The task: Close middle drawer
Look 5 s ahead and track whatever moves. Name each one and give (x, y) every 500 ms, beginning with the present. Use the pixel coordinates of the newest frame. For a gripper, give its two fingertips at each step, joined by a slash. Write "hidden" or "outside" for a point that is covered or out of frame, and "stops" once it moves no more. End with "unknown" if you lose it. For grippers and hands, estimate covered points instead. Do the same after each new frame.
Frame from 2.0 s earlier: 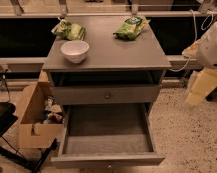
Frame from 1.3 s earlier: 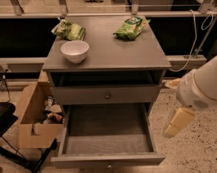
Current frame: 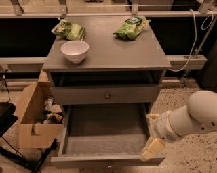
grey wooden drawer with round knob: (108, 135) (108, 135) (108, 135) (108, 135) (108, 135) (108, 135) (108, 135) (108, 135) (108, 134) (108, 132) (107, 129)
robot gripper: (143, 160)/(141, 155) outside outside outside outside outside outside outside outside outside (112, 172)/(109, 170)

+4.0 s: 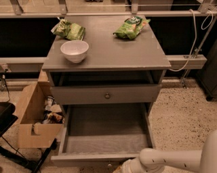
grey wooden drawer with round knob: (108, 134) (108, 132) (107, 129) (107, 123) (107, 116) (107, 112) (107, 111) (107, 109) (107, 108) (107, 107) (107, 105)
robot gripper: outside outside (112, 172)/(109, 170) (109, 164)/(106, 161) (106, 155)/(103, 152) (105, 149)/(102, 146) (108, 144)/(105, 141) (112, 139)/(109, 136) (113, 136)/(111, 133) (115, 133)/(113, 130) (117, 129)/(115, 125)

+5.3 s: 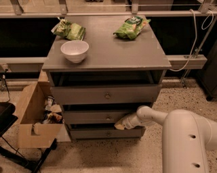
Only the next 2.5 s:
robot gripper: (117, 129)/(115, 126) (116, 136)/(114, 133) (115, 149)/(112, 145) (120, 152)/(116, 148) (124, 155)/(120, 150) (127, 156)/(123, 151)

